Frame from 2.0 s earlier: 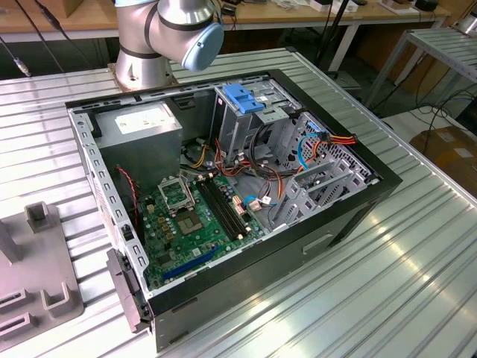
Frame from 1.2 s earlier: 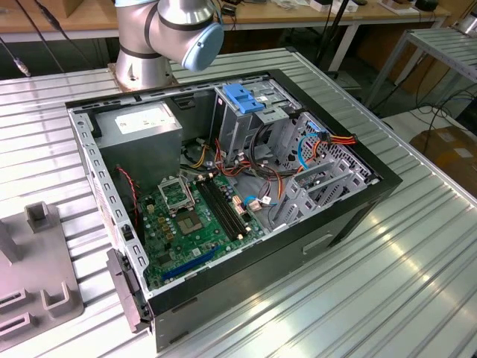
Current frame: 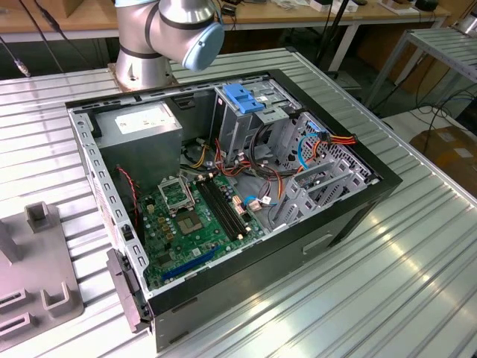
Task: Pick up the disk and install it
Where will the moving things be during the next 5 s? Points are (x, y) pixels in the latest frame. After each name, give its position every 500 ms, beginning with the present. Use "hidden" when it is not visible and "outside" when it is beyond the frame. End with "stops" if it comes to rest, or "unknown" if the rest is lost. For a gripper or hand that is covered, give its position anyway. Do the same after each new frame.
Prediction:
hard disk in blue caddy: hidden hidden hidden hidden hidden hidden hidden (1, 116) (6, 105) (10, 93) (13, 80)

